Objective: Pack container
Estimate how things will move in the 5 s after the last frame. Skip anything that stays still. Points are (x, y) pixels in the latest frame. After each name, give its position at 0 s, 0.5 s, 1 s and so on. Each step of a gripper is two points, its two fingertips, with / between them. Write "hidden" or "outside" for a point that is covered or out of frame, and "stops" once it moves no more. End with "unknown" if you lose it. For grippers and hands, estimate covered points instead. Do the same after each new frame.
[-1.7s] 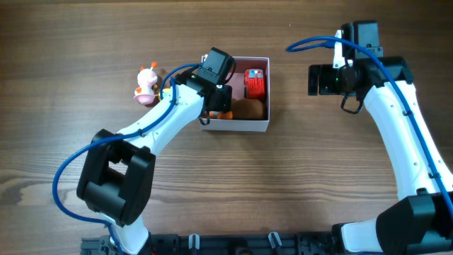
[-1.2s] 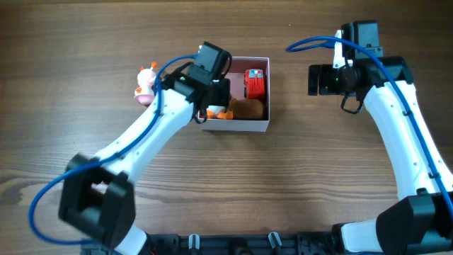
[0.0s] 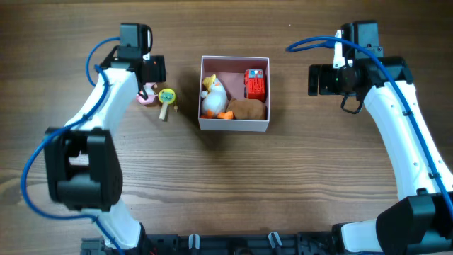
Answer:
pink and white toy figure: (146, 85) (148, 87) hidden hidden hidden (235, 81) stops
robot's left gripper: (132, 69)/(158, 69) (149, 83)/(150, 83) (146, 55)/(147, 55) (226, 61)/(226, 61) (235, 69)/(235, 70) (226, 75)/(244, 76) (220, 69)/(237, 70) (140, 74)/(175, 69) (145, 103)/(170, 99) (146, 107)/(176, 111) (150, 105)/(176, 110)

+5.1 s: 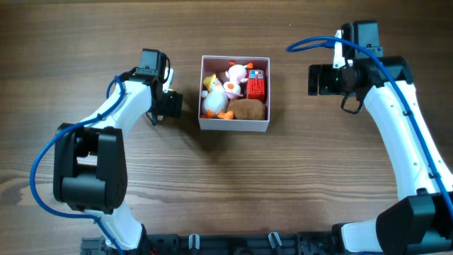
yellow rattle drum with wooden handle: (166, 102) (166, 102) (166, 102) (166, 102) (164, 101) hidden hidden (220, 75) (222, 84) stops
robot's left gripper: (150, 105)/(176, 110) (152, 107)/(176, 111) (151, 109)/(177, 113) (155, 110)/(170, 114) (161, 109)/(164, 110) (160, 106)/(161, 106) (192, 90)/(193, 91) (214, 81)/(215, 82) (213, 83)/(225, 88) (215, 81)/(225, 85) (214, 85)/(224, 89)

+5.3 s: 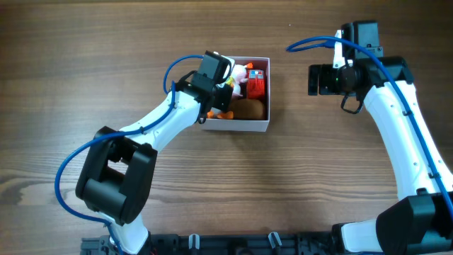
yellow rattle drum with wooden handle: (223, 88) (222, 80) (241, 96) (239, 96) (237, 95) stops
robot's left gripper: (219, 90)/(222, 91) (221, 81)/(223, 82) (238, 101)/(240, 102) (233, 97)/(235, 98) (214, 87)/(235, 97) (181, 51)/(210, 56) (102, 56)/(141, 43) stops
robot's right gripper: (312, 82)/(350, 81) (312, 82)/(350, 81) (312, 82)/(350, 81) (312, 82)/(350, 81) (312, 82)/(350, 81) (312, 82)/(350, 81) (312, 82)/(350, 81) (312, 82)/(350, 81) (312, 82)/(350, 81) (340, 71)/(387, 71) (397, 205)/outside

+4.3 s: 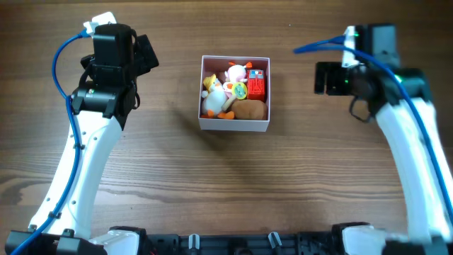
robot's left gripper: (102, 56)/(141, 43) (102, 57)/(141, 43) (102, 57)/(141, 43) (102, 57)/(141, 43) (102, 57)/(141, 43) (102, 57)/(141, 43) (102, 57)/(141, 43) (102, 57)/(141, 43) (72, 50)/(117, 31) outside/(40, 167) (38, 185)/(84, 168)
robot's right gripper: (319, 75)/(359, 75) (384, 128)/(445, 122) (374, 195)/(432, 182) (337, 124)/(381, 118) (326, 128)/(366, 125) (323, 131)/(361, 128) stops

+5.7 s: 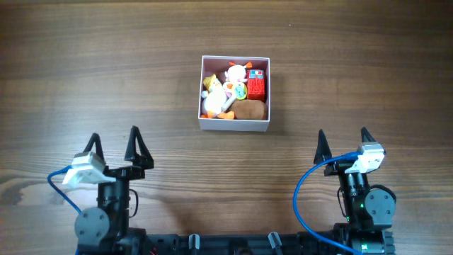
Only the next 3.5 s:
robot's left gripper: (98, 133)/(134, 126) (115, 135)/(149, 131) (121, 137)/(156, 134) (124, 135)/(162, 138) stops

